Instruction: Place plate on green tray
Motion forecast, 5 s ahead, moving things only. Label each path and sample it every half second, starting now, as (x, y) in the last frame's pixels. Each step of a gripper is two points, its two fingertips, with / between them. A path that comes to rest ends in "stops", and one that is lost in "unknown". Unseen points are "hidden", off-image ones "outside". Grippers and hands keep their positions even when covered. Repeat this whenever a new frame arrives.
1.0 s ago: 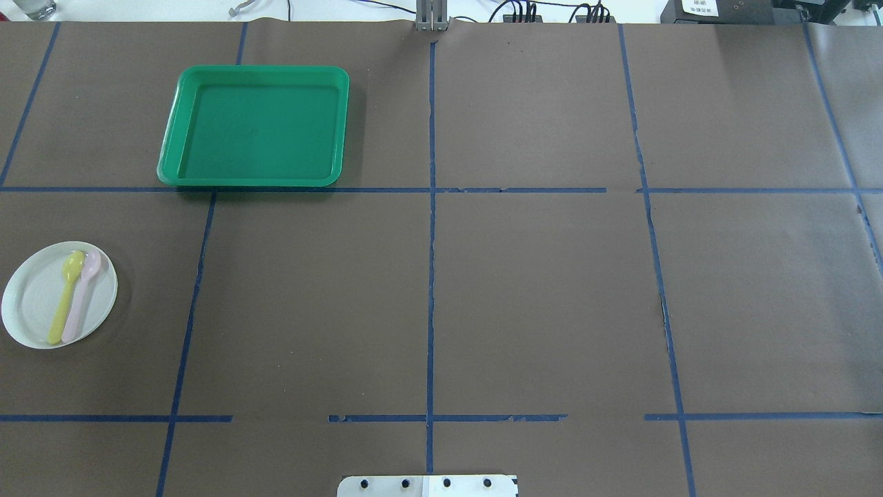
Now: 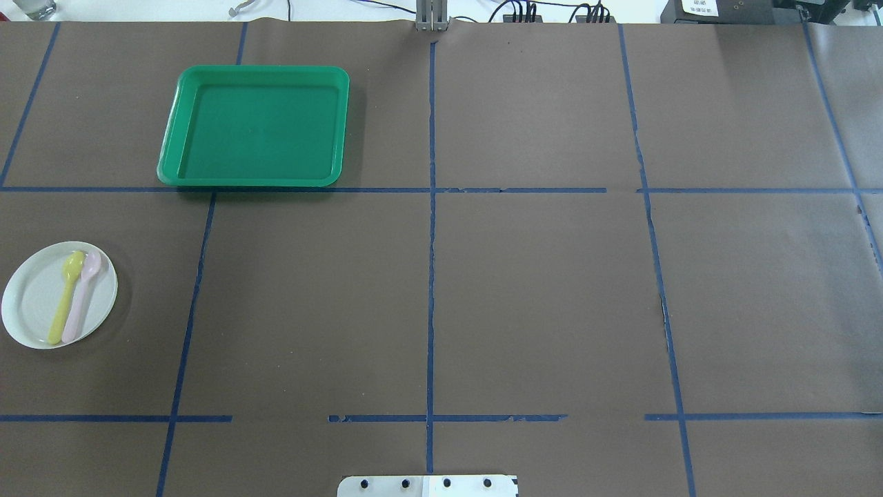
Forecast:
white plate: (59, 294) (59, 294) (59, 294) (59, 294) (59, 294) (61, 294) (76, 294) (87, 304) (136, 266) (185, 221) (223, 177)
yellow spoon: (66, 294) (66, 294) (66, 294) (66, 294) (66, 294) (67, 294) (76, 295) (92, 305) (139, 268) (186, 223) (225, 179)
pink spoon: (83, 294) (83, 294) (83, 294) (83, 294) (83, 294) (85, 294) (97, 294) (109, 304) (158, 266) (206, 221) (243, 177)
black gripper: outside outside outside outside (21, 285)/(5, 303) (40, 301)/(22, 309) (43, 305)/(37, 308) (44, 305)/(40, 308) (90, 270)/(86, 273) (137, 228)/(134, 231) (178, 185)/(175, 188)

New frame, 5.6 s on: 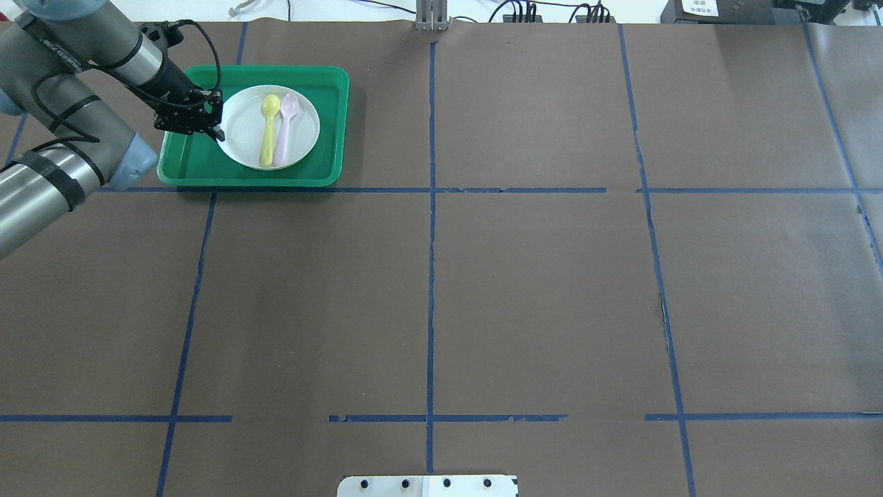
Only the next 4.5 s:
black gripper: (225, 135)/(222, 138) (220, 133)/(212, 138) (185, 124)/(141, 139) outside outside outside outside outside outside outside

